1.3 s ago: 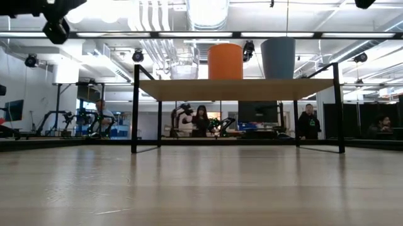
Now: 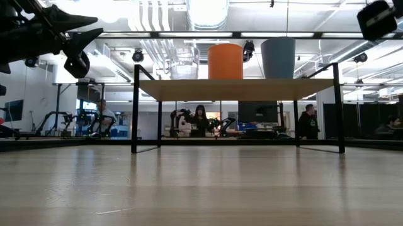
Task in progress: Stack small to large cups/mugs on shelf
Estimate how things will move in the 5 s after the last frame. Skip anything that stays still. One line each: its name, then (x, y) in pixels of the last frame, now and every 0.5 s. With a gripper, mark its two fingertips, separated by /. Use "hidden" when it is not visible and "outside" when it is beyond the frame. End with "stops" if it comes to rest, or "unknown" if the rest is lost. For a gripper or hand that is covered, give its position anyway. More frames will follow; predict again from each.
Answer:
robot's left gripper: (102, 31)/(97, 23) (103, 37)/(99, 29) (107, 47)/(103, 39) (109, 53)/(106, 46) stops

